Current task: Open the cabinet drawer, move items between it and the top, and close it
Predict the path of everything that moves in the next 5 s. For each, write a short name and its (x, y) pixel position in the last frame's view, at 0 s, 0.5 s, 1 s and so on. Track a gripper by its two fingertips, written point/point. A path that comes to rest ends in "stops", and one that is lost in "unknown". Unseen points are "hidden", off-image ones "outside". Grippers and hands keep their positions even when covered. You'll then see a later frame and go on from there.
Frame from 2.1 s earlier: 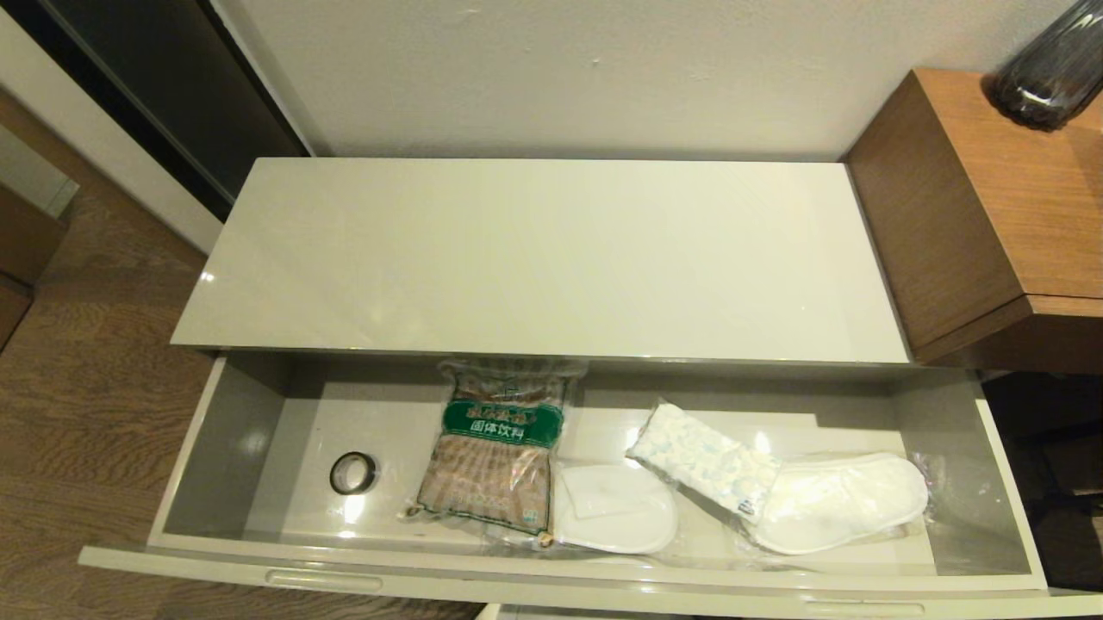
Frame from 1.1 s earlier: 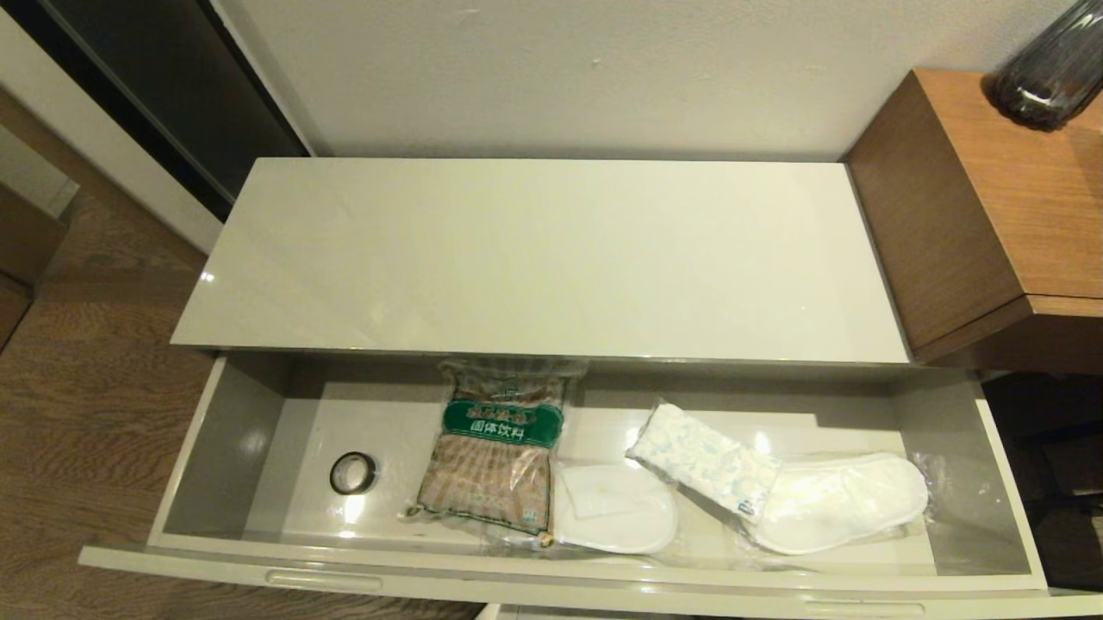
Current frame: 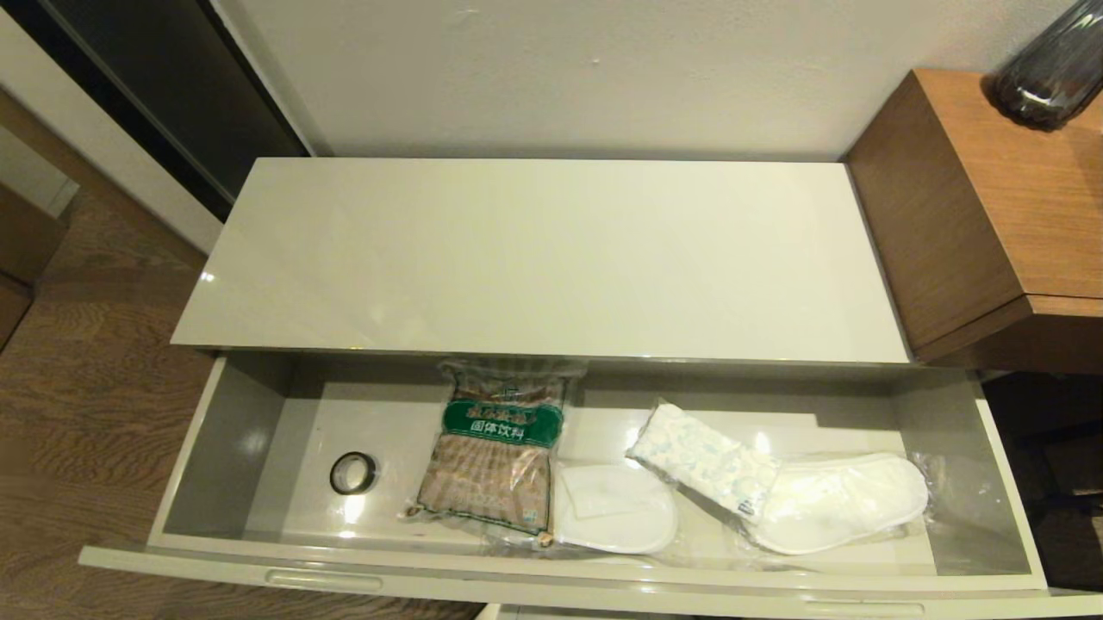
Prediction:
black robot gripper: outside outside outside outside outside outside outside outside outside (938, 478)/(915, 536) (911, 476)/(882, 532)

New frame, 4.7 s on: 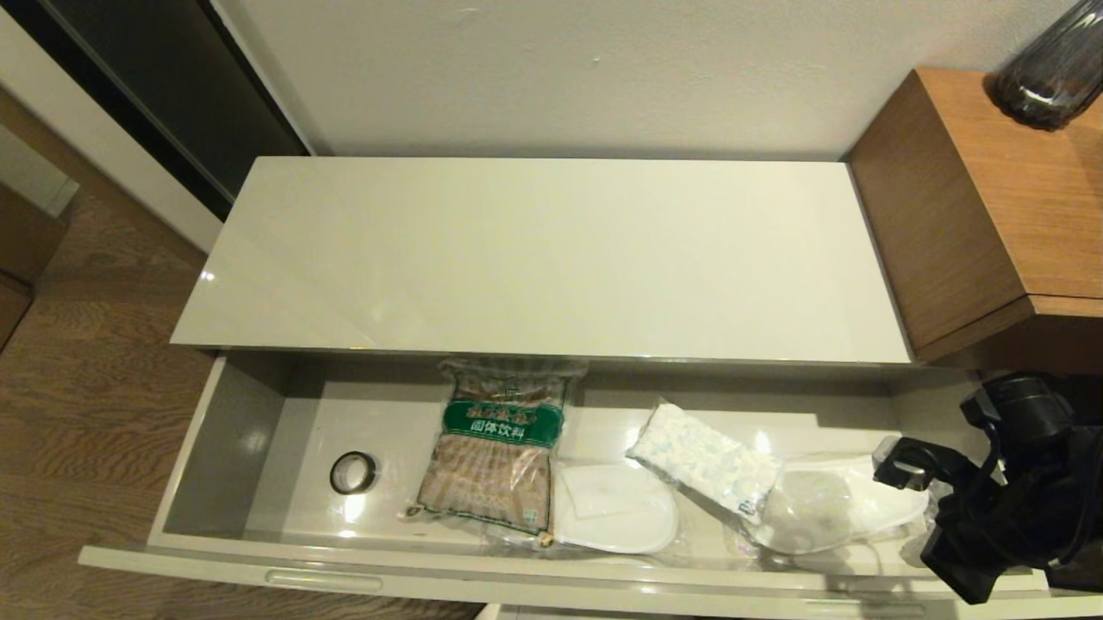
wrapped white slippers: (836, 503) (836, 503) (836, 503) (836, 503) (837, 503) (837, 496) (836, 505) (838, 529) stops
patterned tissue pack: (705, 460) (705, 460) (705, 460) (705, 460) (706, 460) (706, 446) stops
black robot gripper: (931, 487)/(903, 549) (894, 466)/(863, 517) (874, 446)/(846, 489) (880, 446)/(853, 487) (882, 455)/(863, 484) (887, 461)/(876, 476) (893, 472)/(884, 484) (904, 484)/(890, 507) (908, 477)/(887, 514) stops

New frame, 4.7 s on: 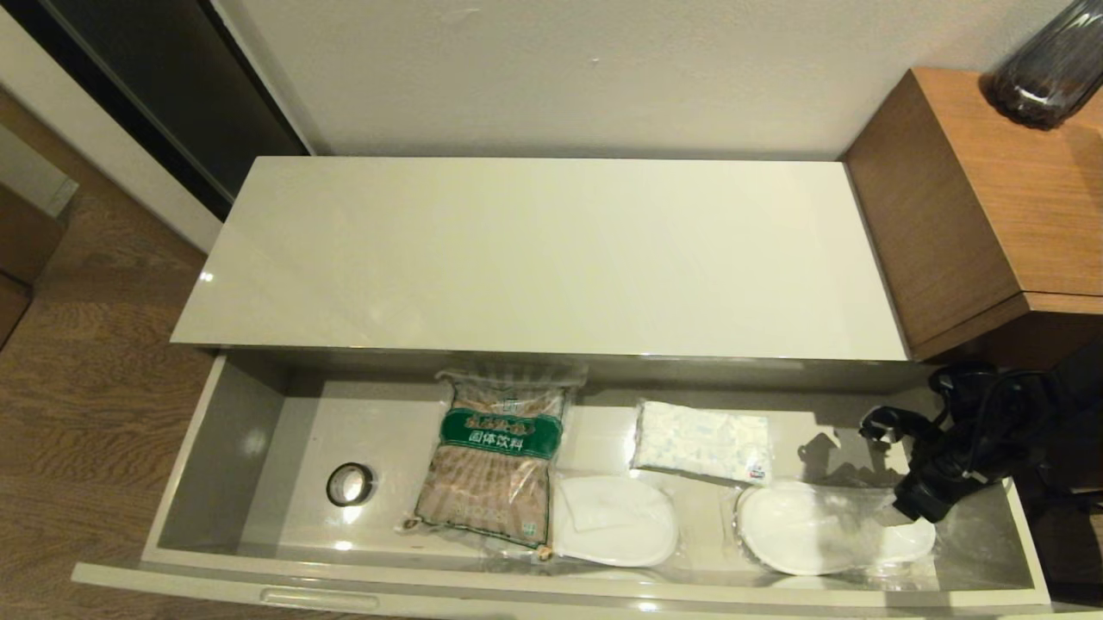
wrapped white slippers: (832, 529) (833, 530) (834, 530) (835, 530) (836, 530) (837, 531) (835, 532) (843, 529) (851, 527) (859, 523) (867, 515)
black robot gripper: (910, 468)/(882, 513) (908, 478)/(881, 522) (907, 487)/(879, 530) (903, 493)/(877, 536) (899, 500)/(876, 541) (896, 516)/(882, 537) (894, 521)/(887, 529) (906, 512)/(900, 521) (918, 503)/(911, 512) (924, 493)/(917, 502) (927, 480)/(920, 489)

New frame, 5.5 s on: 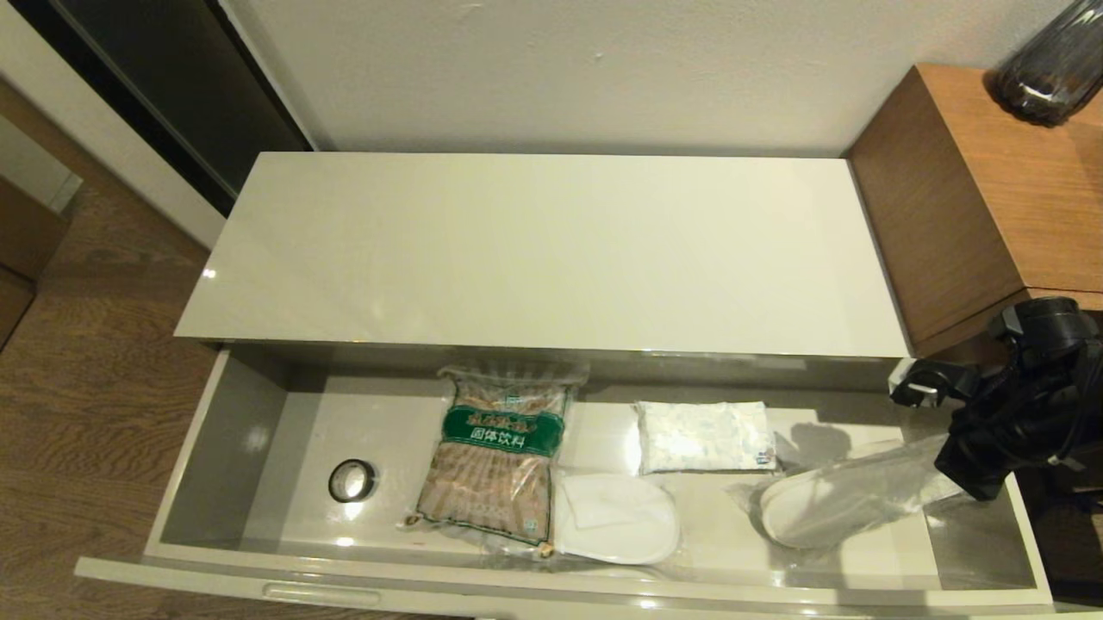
wrapped white slippers: (869, 489) (886, 495) (879, 478) (877, 427) (901, 373) (894, 311) (867, 246) (784, 246) (739, 276) stops
black robot gripper: (938, 462)/(931, 470) (965, 479)/(958, 487) (967, 469)/(960, 478) (975, 407)/(968, 417) (1020, 340)/(1013, 350) (1015, 270)/(1008, 280) (979, 199)/(972, 209) (855, 192)/(848, 201) (805, 220)/(792, 232) (870, 217)/(843, 258) (1037, 271)/(1015, 355)

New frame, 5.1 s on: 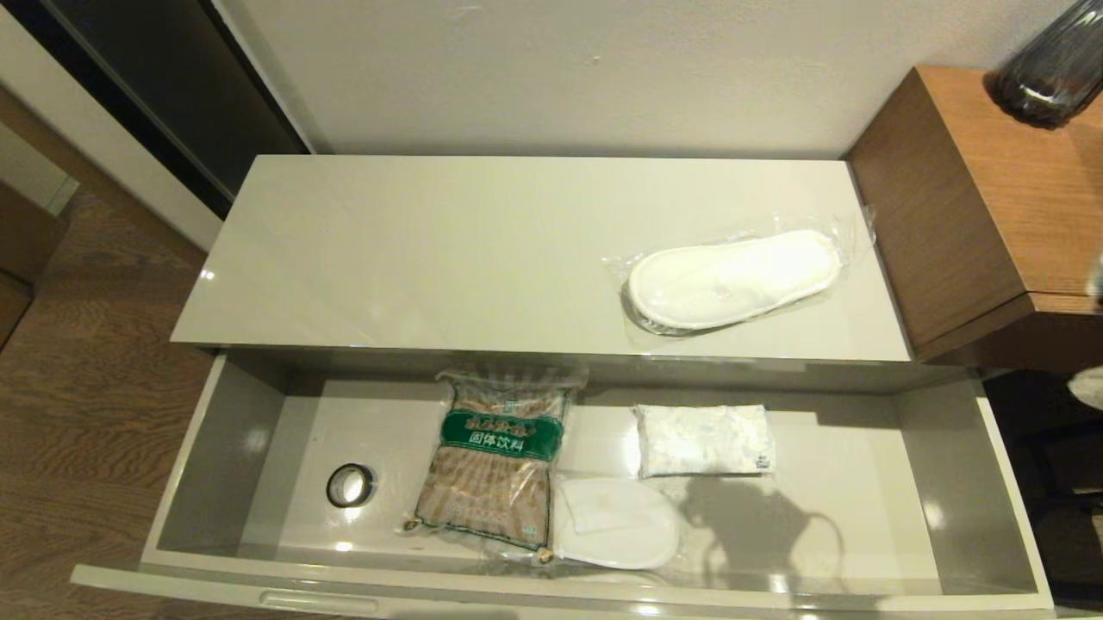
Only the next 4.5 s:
patterned tissue pack: (705, 441) (705, 441) (705, 441) (705, 441) (705, 441) (705, 441) (705, 441) (705, 441) (703, 429) (703, 419)
black robot gripper: (1087, 289)/(1069, 386) outside outside (969, 408)/(951, 467) (841, 424)/(832, 473) (772, 440)/(767, 485) (748, 436)/(738, 484) (733, 434)/(717, 482) (724, 427)/(707, 470) (726, 420)/(710, 460)

